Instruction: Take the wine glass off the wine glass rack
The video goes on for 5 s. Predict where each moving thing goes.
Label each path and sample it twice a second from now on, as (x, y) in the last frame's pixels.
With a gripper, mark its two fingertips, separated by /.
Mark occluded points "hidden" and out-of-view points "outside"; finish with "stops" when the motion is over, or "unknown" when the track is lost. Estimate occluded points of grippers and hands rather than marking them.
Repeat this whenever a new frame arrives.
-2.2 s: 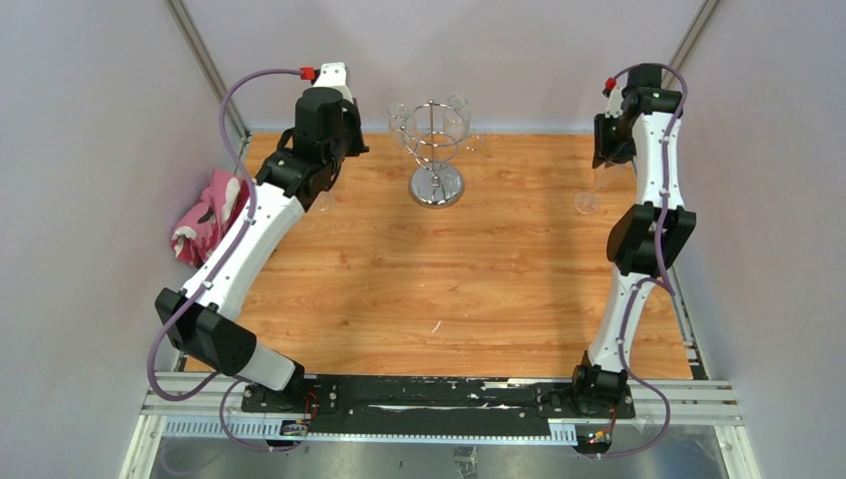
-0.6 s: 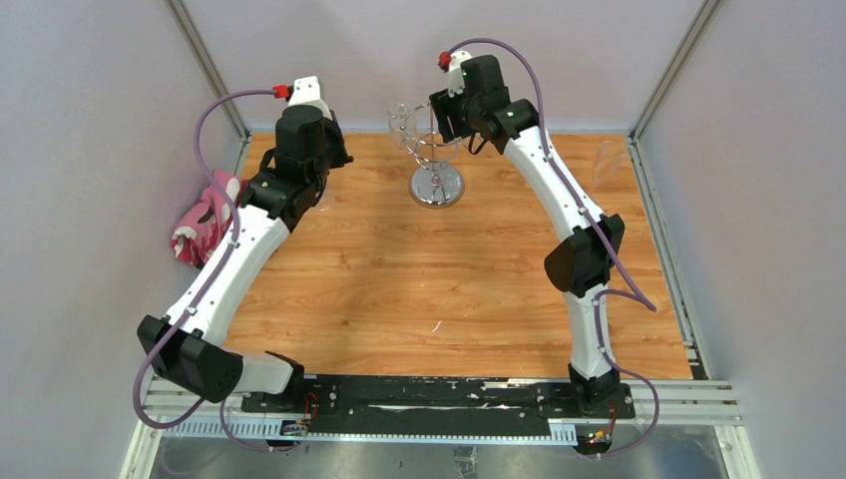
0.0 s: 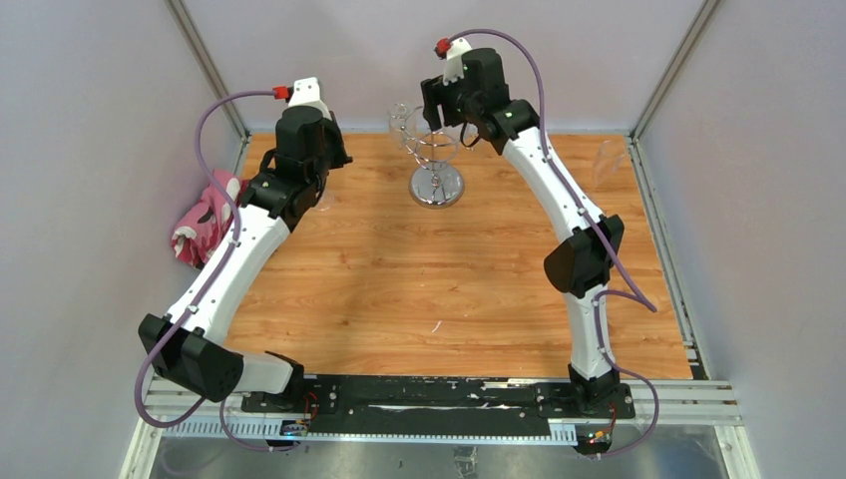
chrome wine glass rack: (435, 156) (435, 156) (435, 156) (436, 161) (441, 174) (447, 198) (451, 218) stops
clear wine glass: (402, 124) (402, 124) (402, 125) (403, 129) (406, 143) (408, 166) (410, 188) (412, 196) stops
robot's left gripper: (339, 139)/(339, 139) (339, 143)/(339, 143) (341, 145)/(341, 145) (346, 144)/(346, 144) (350, 146)/(350, 146) (354, 147)/(355, 147) (364, 152)/(364, 152) (378, 158)/(378, 158) (380, 158)/(383, 156) (393, 168)/(397, 166) (404, 178)/(407, 176)
robot's right gripper: (425, 114)/(450, 103) (413, 115)/(427, 110) (417, 107)/(421, 106) (420, 113)/(424, 112) (426, 127)/(430, 125) (431, 152)/(435, 150) (436, 176)/(440, 173) (439, 183)/(442, 181) (429, 173)/(451, 155) (442, 166)/(465, 149) (446, 163)/(470, 148)

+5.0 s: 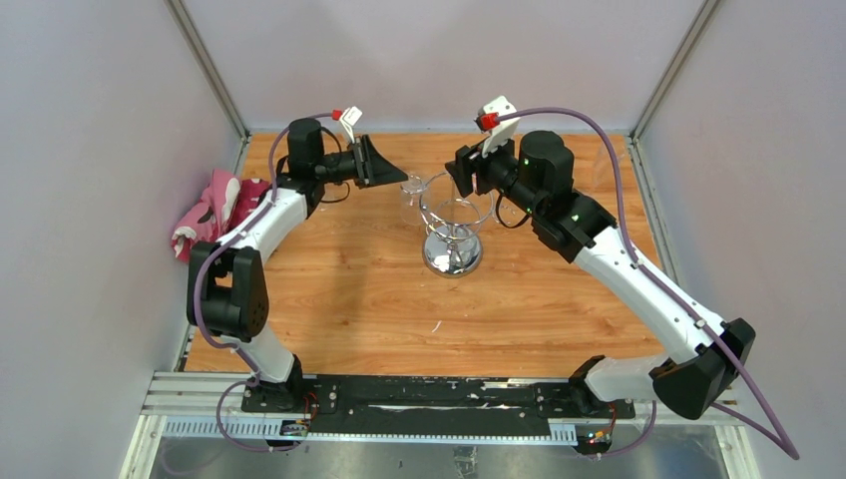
clear wine glass: (412, 196) (412, 196) (415, 195) (415, 195) (415, 195) (414, 196) (411, 201) (411, 200) (406, 197) (398, 196) (393, 206)
robot's left gripper: (405, 178)/(408, 176) (409, 183)/(412, 182) (410, 184)/(412, 182) (411, 184)/(412, 182) (409, 182)/(410, 180) (407, 183)/(408, 180) (405, 185)/(406, 183) (404, 185)/(405, 183) (399, 183)/(400, 180) (392, 180)/(392, 178) (390, 191)/(393, 184)

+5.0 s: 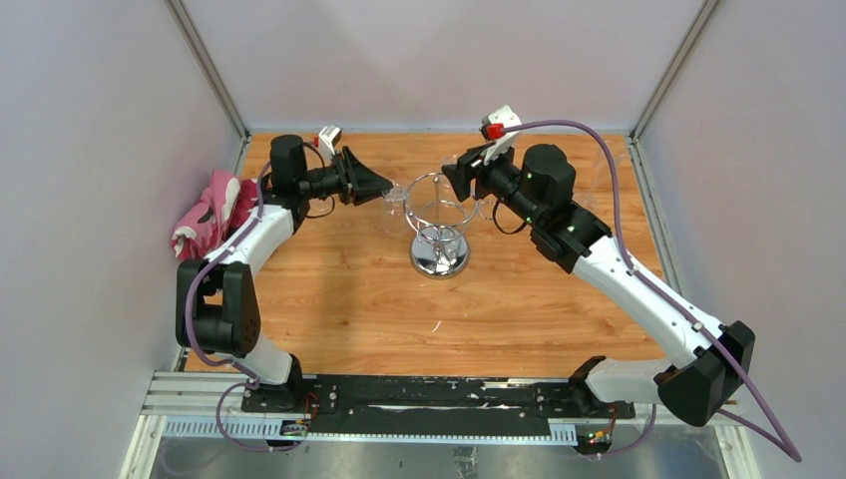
clear wine glass: (393, 206) (395, 210) (392, 208) (388, 205) (387, 202) (384, 201) (382, 199) (381, 198) (379, 197) (377, 197) (370, 194)
robot's left gripper: (390, 191)/(393, 184) (391, 195)/(392, 190) (386, 199)/(387, 197) (383, 200)/(384, 199) (381, 195)/(382, 193) (379, 195)/(379, 193) (376, 192)/(376, 190) (372, 190)/(372, 188) (371, 189)/(372, 187) (368, 189)/(368, 187) (360, 190)/(360, 188)
robot's right gripper: (443, 166)/(466, 151) (441, 167)/(464, 152) (439, 169)/(462, 153) (439, 168)/(461, 153) (434, 170)/(456, 155) (432, 171)/(454, 156) (431, 172)/(452, 157) stops

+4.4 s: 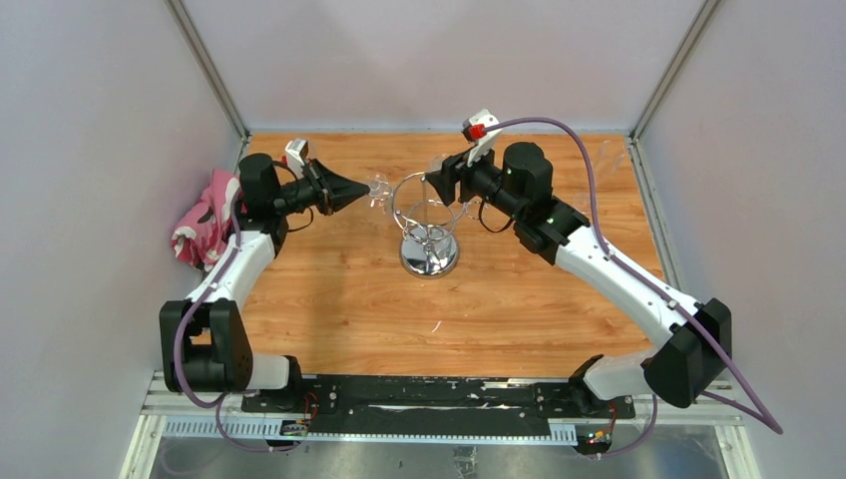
clear wine glass: (378, 197) (371, 194) (364, 184) (357, 153) (379, 126) (402, 112) (425, 121) (429, 120) (428, 117) (431, 114) (441, 115)
robot's left gripper: (368, 189)/(368, 187) (362, 191)/(362, 189) (355, 183)/(355, 181) (350, 151)/(350, 150) (355, 130)/(354, 129) (382, 114)/(380, 113) (400, 127)/(398, 127) (404, 124)/(402, 123) (404, 121)/(403, 121) (408, 115)/(406, 114) (408, 113)/(406, 112)
robot's right gripper: (426, 174)/(447, 160) (426, 175)/(447, 160) (426, 175)/(447, 160) (430, 174)/(452, 160) (472, 147)/(497, 139) (502, 121)/(520, 116) (485, 109)/(480, 113) (469, 116)/(459, 113) (452, 123)/(443, 122) (453, 122)/(446, 121) (460, 122)/(455, 121)

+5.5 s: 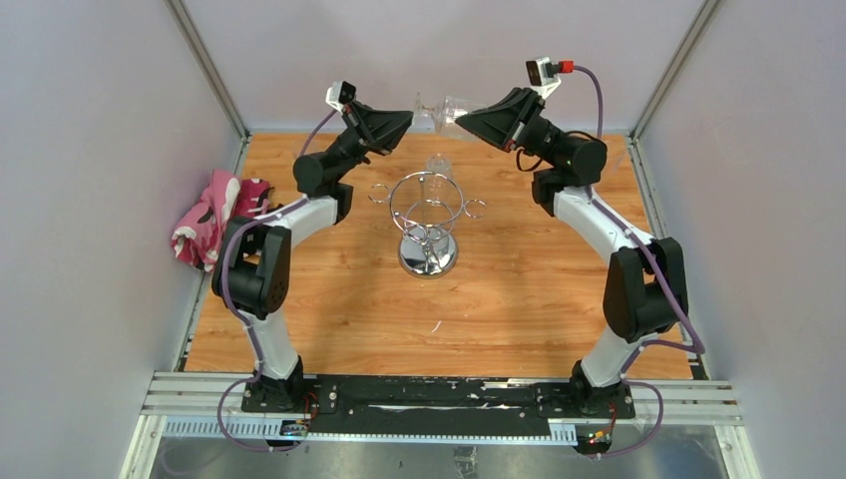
clear wine glass: (449, 116) (480, 113) (510, 110) (515, 130) (536, 167) (535, 188) stops
robot's left gripper: (416, 115)/(414, 114) (410, 113)/(408, 113) (413, 84)/(413, 84) (366, 96)/(366, 96) (353, 125)/(353, 125) (361, 134)/(361, 134) (366, 133)/(366, 133) (368, 134)/(368, 134) (369, 134)/(369, 134) (376, 137)/(376, 137) (376, 140)/(377, 140)
robot's right gripper: (457, 118)/(455, 118) (458, 123)/(456, 123) (502, 117)/(504, 115) (502, 130)/(506, 130) (526, 167)/(530, 167) (525, 194)/(528, 193) (526, 189)/(529, 188) (524, 189)/(533, 187) (537, 149)/(549, 148) (492, 123)/(499, 123) (456, 139)/(460, 141)

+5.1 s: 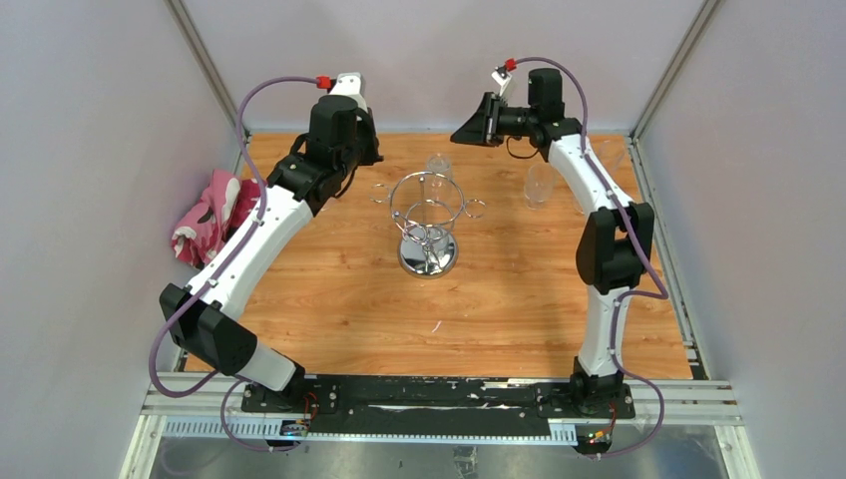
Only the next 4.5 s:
robot's left gripper: (376, 140)/(376, 140) (376, 140)/(376, 140) (395, 165)/(400, 164) (416, 176)/(429, 175) (423, 183)/(432, 182) (424, 178)/(431, 178) (425, 185)/(432, 185) stops
robot's right gripper: (451, 139)/(454, 140) (439, 145)/(442, 146) (442, 148)/(447, 150) (460, 140)/(466, 141) (460, 146)/(465, 147) (456, 145)/(459, 146) (452, 152)/(455, 154) (442, 148)/(445, 150) (439, 160)/(442, 162) (435, 160)/(438, 162)

